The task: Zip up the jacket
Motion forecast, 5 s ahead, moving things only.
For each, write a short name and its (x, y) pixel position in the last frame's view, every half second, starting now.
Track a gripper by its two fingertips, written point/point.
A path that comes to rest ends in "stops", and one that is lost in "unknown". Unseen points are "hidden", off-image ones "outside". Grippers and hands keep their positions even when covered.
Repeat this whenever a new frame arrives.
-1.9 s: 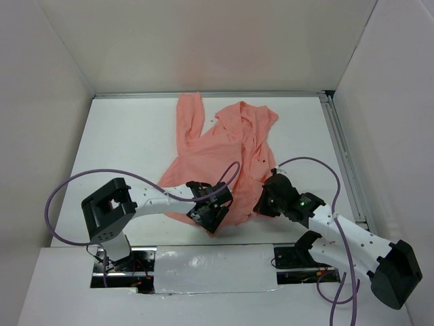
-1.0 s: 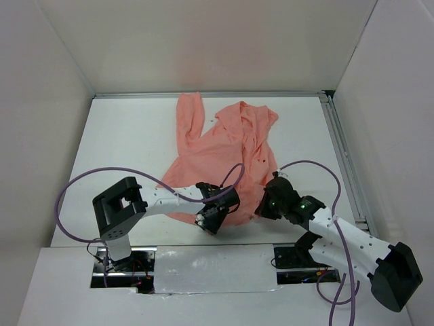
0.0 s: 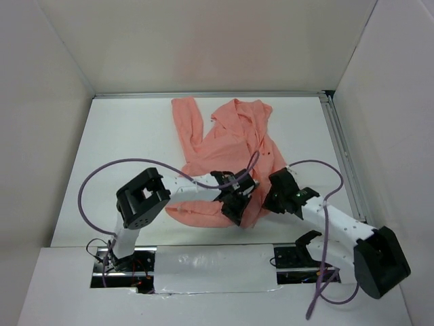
salmon pink jacket: (225, 165) (225, 145) (222, 141) (221, 140) (221, 140) (221, 141) (221, 141) (223, 148) (223, 157) (222, 159) (222, 161)
robot's left gripper: (238, 223)/(238, 223) (223, 159)/(223, 159) (223, 192)/(223, 192) (201, 217)/(222, 219) (204, 209)/(226, 214) (209, 211)/(222, 215) (216, 213)/(216, 213) (227, 197)/(227, 197) (230, 171)/(230, 171) (230, 160)/(230, 160) (229, 159)/(229, 159)
robot's right gripper: (264, 206)/(264, 206) (254, 154)/(254, 154) (253, 156)/(253, 156) (251, 156)/(251, 156) (253, 158)/(253, 158) (254, 162)/(254, 162) (255, 165)/(255, 165) (254, 168)/(254, 168) (246, 174)/(246, 174) (239, 168)/(239, 168) (239, 165)/(239, 165)

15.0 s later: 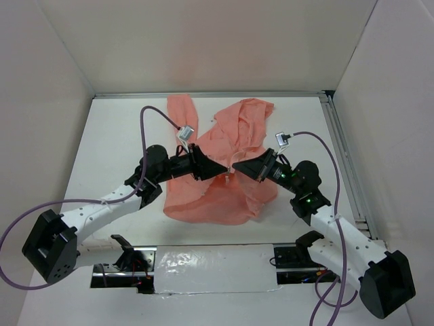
robot's left gripper: (224, 166)/(227, 168) (226, 170)/(226, 170) (226, 178)/(226, 178) (223, 181)/(223, 181) (222, 180)/(222, 180) (219, 181)/(219, 181) (217, 179)/(217, 179) (216, 179)/(216, 179) (216, 181)/(216, 181) (222, 182)/(222, 182) (217, 177)/(222, 178)
robot's right gripper: (233, 164)/(233, 164) (231, 164)/(231, 164) (228, 163)/(228, 163) (232, 166)/(234, 167) (230, 178)/(240, 177) (221, 194)/(232, 190) (217, 192)/(221, 191) (220, 186)/(220, 186) (216, 172)/(216, 172) (219, 165)/(219, 165) (218, 165)/(218, 165)

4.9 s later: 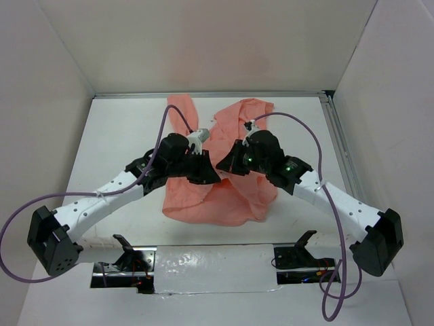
robot's left gripper: (219, 179)/(221, 179) (203, 167)/(222, 177) (203, 158)/(218, 178) (212, 158)/(223, 176) (217, 156)/(225, 169) (218, 156)/(226, 171) (221, 162)/(221, 162) (223, 169)/(223, 169) (222, 204)/(222, 204) (205, 220)/(218, 237) (179, 164)/(199, 168)
robot's right gripper: (218, 165)/(218, 165) (217, 167)/(217, 167) (217, 165)/(217, 165) (217, 163)/(217, 163) (217, 163)/(217, 163) (217, 162)/(217, 162) (218, 159)/(218, 159) (217, 153)/(217, 153) (243, 81)/(243, 81) (242, 77)/(258, 85) (292, 92)/(311, 105)

